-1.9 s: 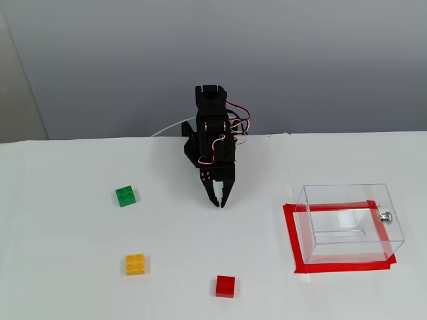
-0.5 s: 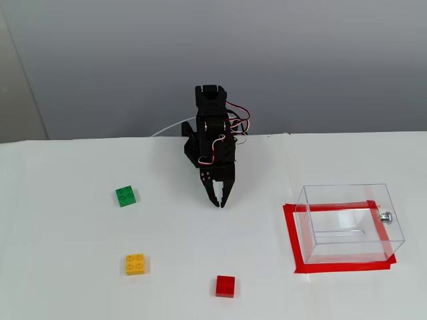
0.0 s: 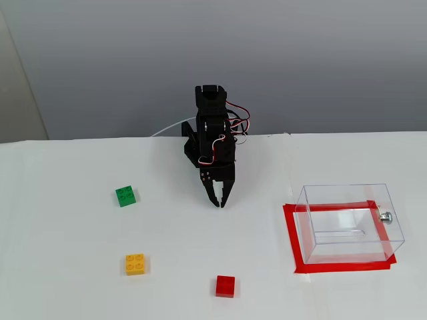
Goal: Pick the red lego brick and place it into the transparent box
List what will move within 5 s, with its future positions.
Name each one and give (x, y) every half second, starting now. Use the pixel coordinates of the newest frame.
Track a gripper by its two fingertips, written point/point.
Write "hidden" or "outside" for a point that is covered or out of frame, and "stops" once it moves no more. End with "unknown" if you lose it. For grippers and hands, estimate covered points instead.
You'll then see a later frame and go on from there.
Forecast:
gripper: (219, 220)/(219, 220) (219, 220)/(219, 220) (219, 220)/(219, 220) (219, 220)/(219, 220) (220, 222)/(220, 222) (222, 222)/(222, 222) (225, 244)/(225, 244) (229, 271)/(229, 271) (225, 281)/(212, 281) (231, 287)/(204, 290) (239, 295)/(213, 298)

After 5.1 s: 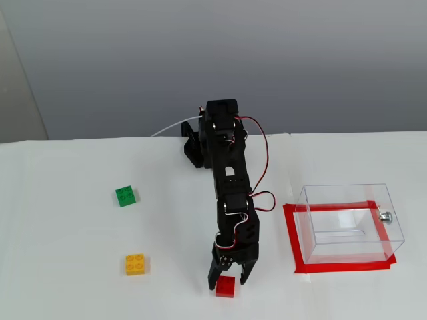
red lego brick: (225, 287) (225, 287) (227, 287) (232, 287) (232, 282) (234, 240) (267, 225) (300, 210) (331, 199) (349, 202) (360, 204)
gripper: (239, 296)/(213, 300) (238, 296)/(212, 299) (238, 299)/(212, 302) (238, 300)/(223, 303) (239, 296)/(224, 298) (241, 260)/(224, 262) (248, 241)/(231, 243) (299, 224)/(287, 231) (342, 209)/(335, 219) (356, 210)/(353, 220) (358, 211)/(355, 222)

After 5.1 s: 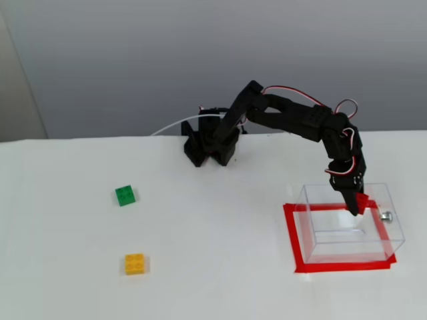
red lego brick: (360, 203) (345, 244) stops
gripper: (358, 211)/(355, 223) (361, 211)/(356, 228) (355, 210)/(355, 211) (354, 196)/(354, 196) (298, 198)/(298, 198) (245, 191)/(245, 191) (225, 198)/(225, 198) (223, 222)/(223, 222) (221, 233)/(221, 233) (220, 227)/(220, 227) (219, 218)/(219, 218)

